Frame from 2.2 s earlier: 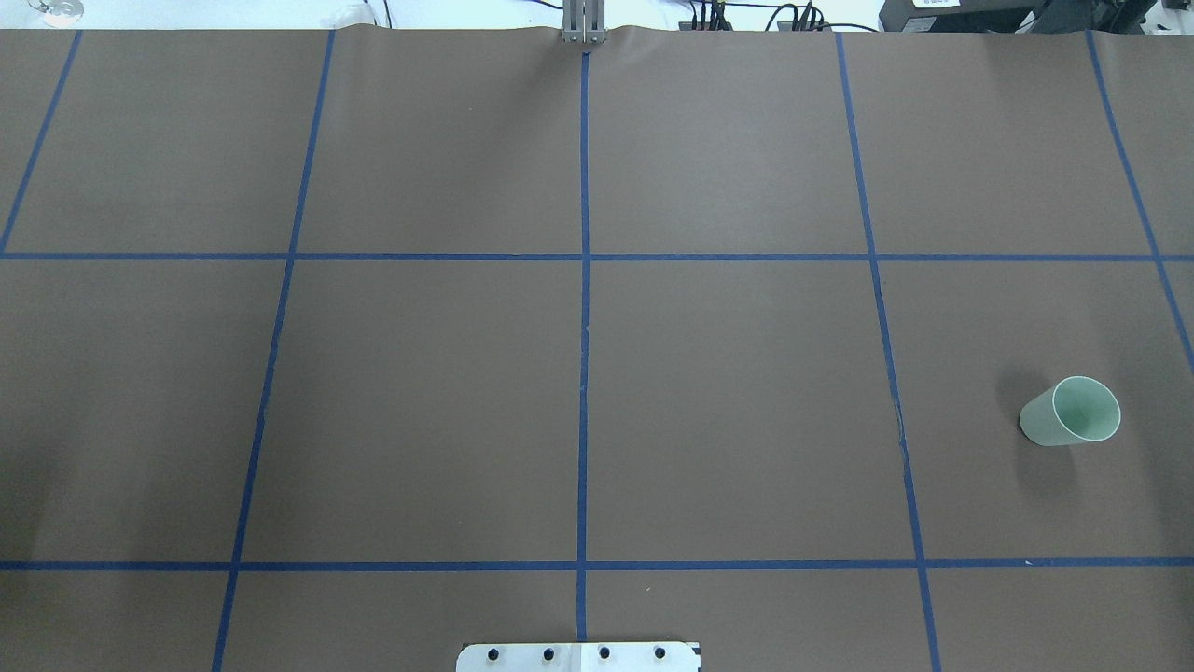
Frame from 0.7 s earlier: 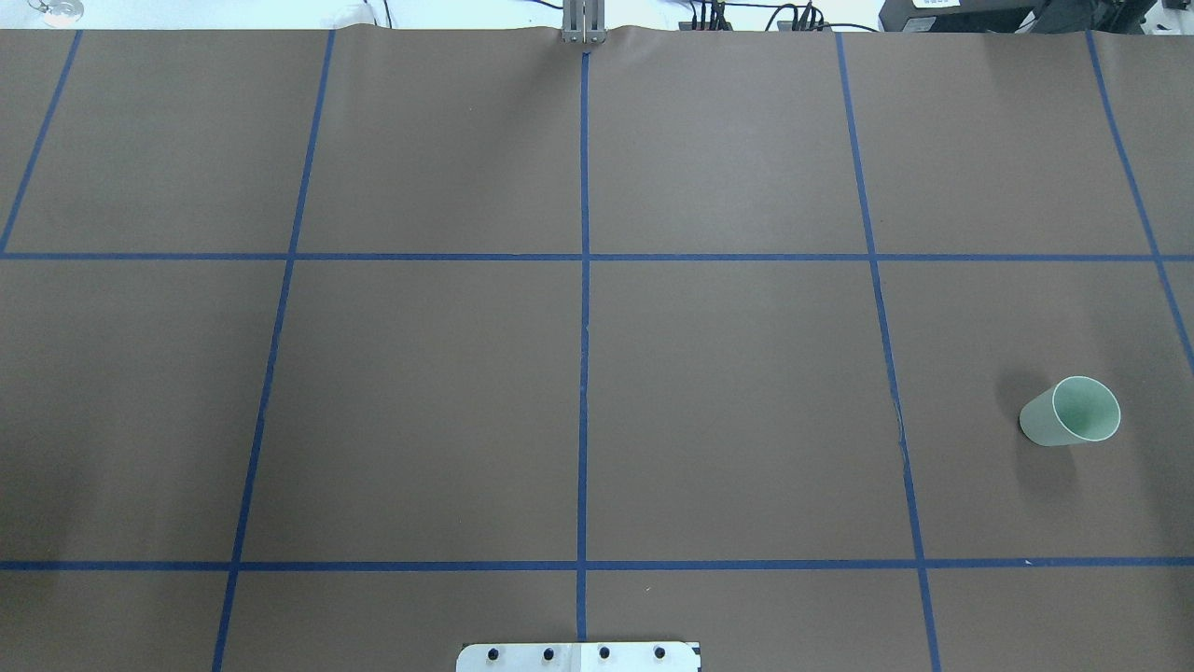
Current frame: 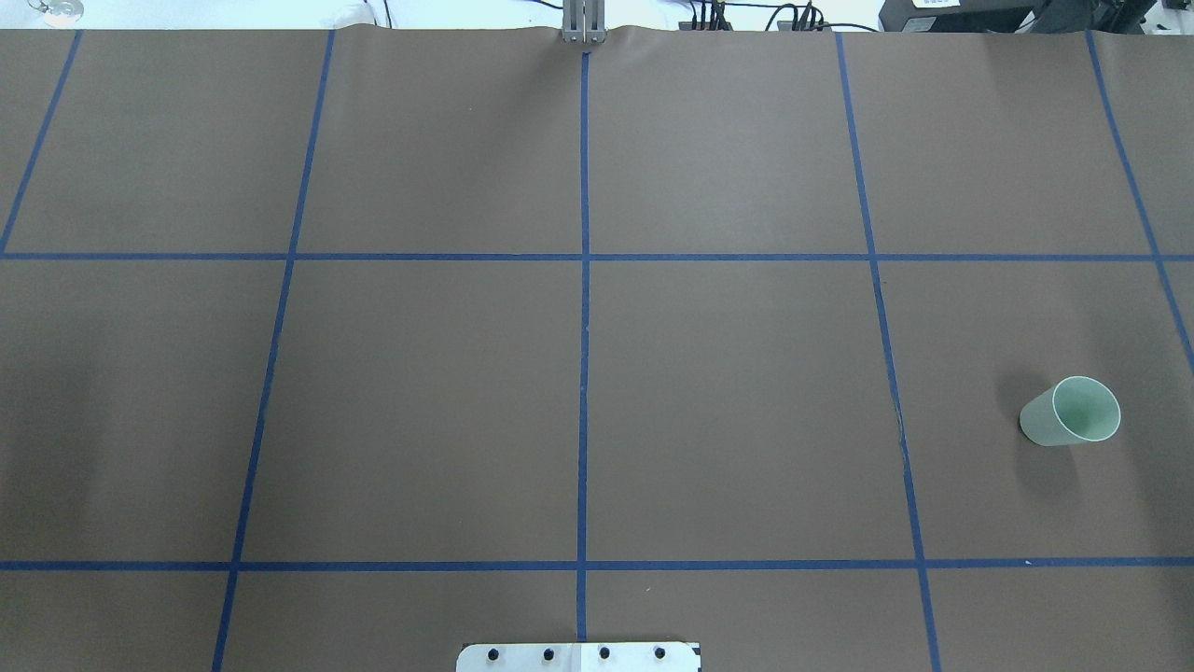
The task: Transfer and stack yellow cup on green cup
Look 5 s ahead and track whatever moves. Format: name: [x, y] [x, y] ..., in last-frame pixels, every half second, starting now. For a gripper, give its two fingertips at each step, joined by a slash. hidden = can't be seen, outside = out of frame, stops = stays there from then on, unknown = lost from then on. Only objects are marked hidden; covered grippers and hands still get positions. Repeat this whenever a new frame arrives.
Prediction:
yellow cup: hidden hidden hidden hidden [116, 9] [269, 33] [495, 147] [635, 284] [647, 296] [629, 284] [616, 278]
robot's left gripper: outside outside outside outside outside [257, 2]/[315, 16] [507, 135]/[557, 167] [644, 283]/[682, 334] [641, 262]/[666, 323] [629, 255]/[650, 317] [617, 243]/[634, 307]
robot's right gripper: outside outside outside outside outside outside outside outside [1075, 117]/[1120, 90] [842, 144]/[903, 151] [695, 202]/[770, 222]

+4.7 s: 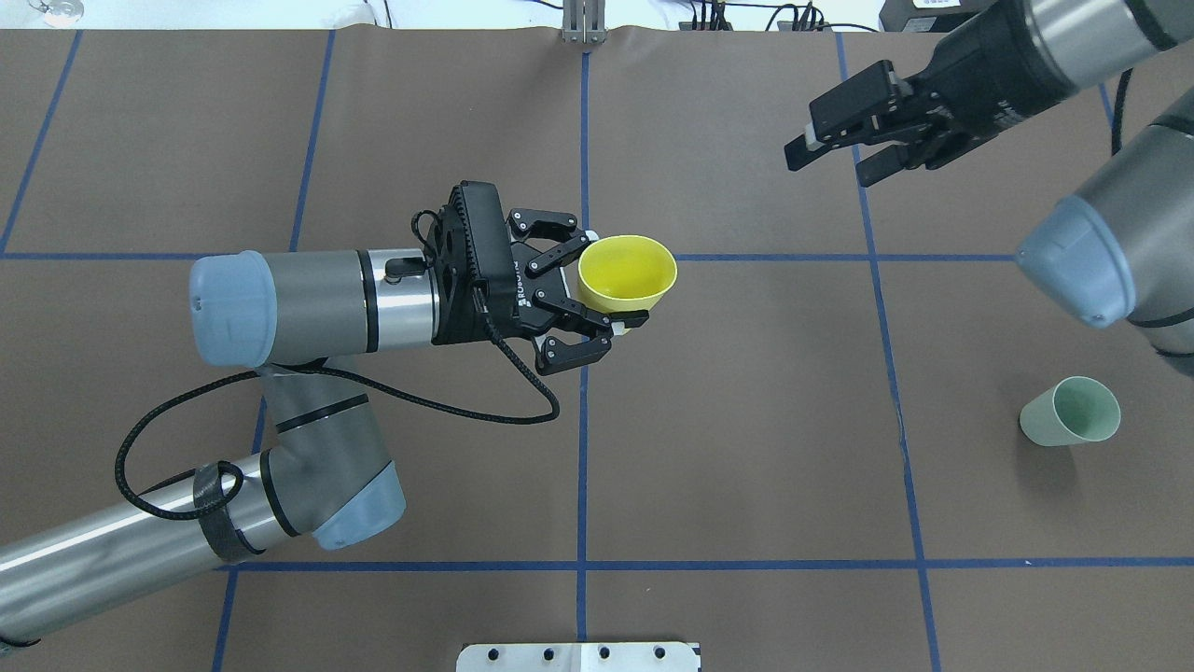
yellow cup: [625, 284] [611, 275] [607, 274] [604, 274] [604, 274] [603, 274] [599, 276] [595, 277] [602, 267] [629, 234] [722, 175]
robot's left gripper: [626, 253]/[644, 316] [612, 243]/[630, 306] [606, 244]/[624, 306] [604, 242]/[623, 304] [604, 243]/[622, 304] [604, 244]/[622, 305] [602, 245]/[620, 306] [599, 247]/[617, 308] [589, 243]/[611, 319] [583, 239]/[607, 322] [555, 217]/[586, 294]
robot's right gripper: [785, 163]/[851, 178] [664, 219]/[742, 241] [626, 247]/[707, 269] [609, 261]/[689, 277] [611, 264]/[681, 274] [612, 269]/[668, 271] [611, 272]/[657, 273] [608, 268]/[638, 268] [629, 255]/[634, 255] [650, 233]/[655, 233] [755, 155]/[759, 155]

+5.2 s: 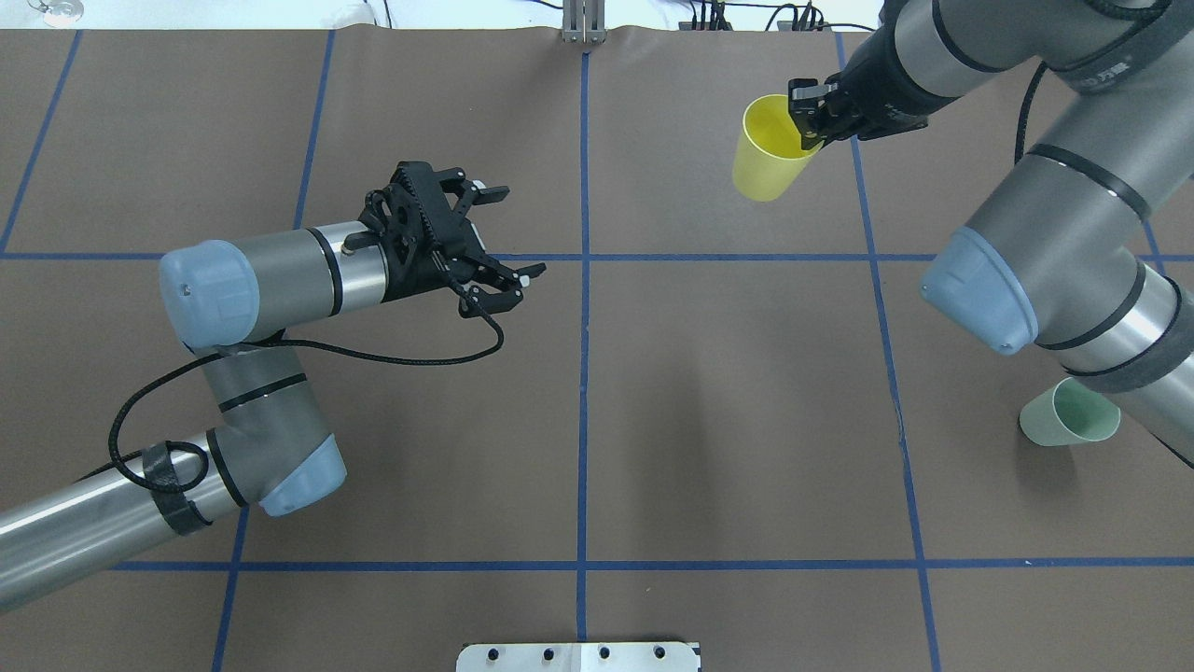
yellow cup: [774, 147] [841, 146] [899, 151] [983, 166] [1098, 190] [1145, 226] [1147, 269] [1149, 311] [1138, 334] [1125, 354] [1112, 374]
robot's left gripper: [504, 196]/[538, 267] [357, 161]/[399, 219] [187, 168]/[238, 219] outside/[15, 244] outside outside outside outside stops
robot's right gripper: [804, 142]/[808, 142] [874, 137]/[878, 138] [925, 144]/[929, 144] [1005, 157]/[1009, 156] [1130, 172]/[1133, 171] outside outside [1192, 297]/outside [1173, 354]/[1176, 354] [1158, 360]/[1161, 360] [1136, 367]/[1139, 367]

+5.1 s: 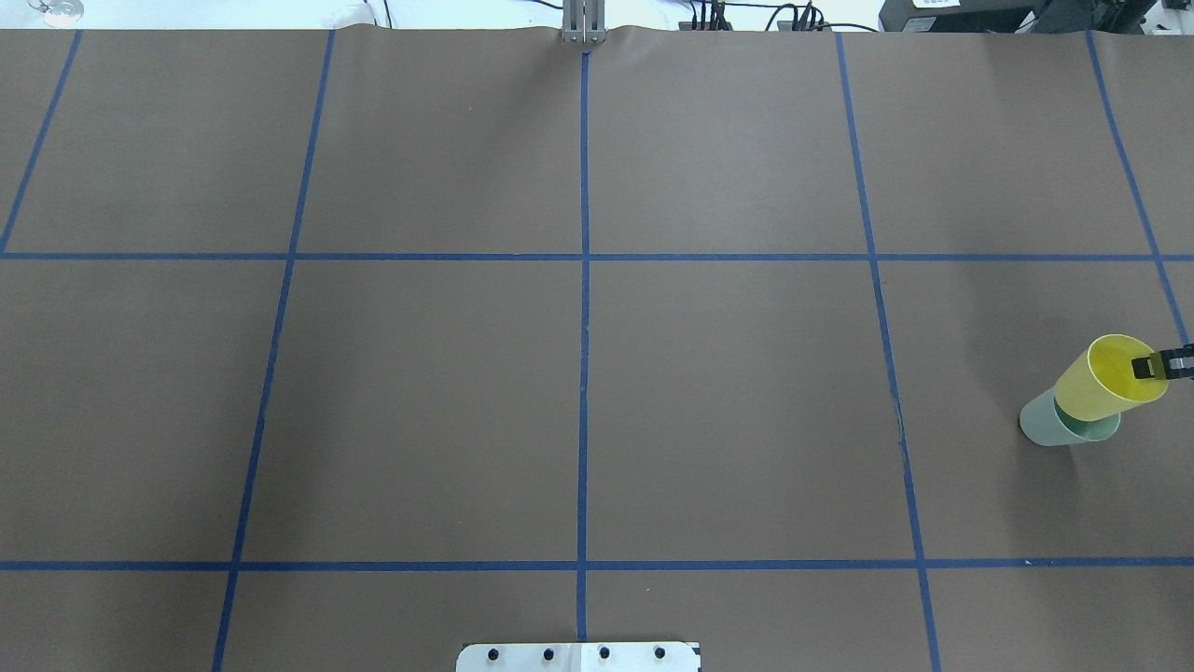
yellow cup: [1110, 377] [1115, 384] [1115, 393] [1111, 396] [1108, 396] [1095, 396] [1088, 399] [1083, 406] stops
robot's right gripper: [1135, 369]/[1138, 368] [1138, 376]/[1142, 375] [1140, 384]/[1144, 384] [1133, 387]/[1136, 386] [1133, 387]/[1136, 386] [1115, 385]/[1118, 385] [1110, 385]/[1117, 384] [1091, 385]/[1125, 380] [1085, 357]/[1153, 347] [1192, 319]/outside outside

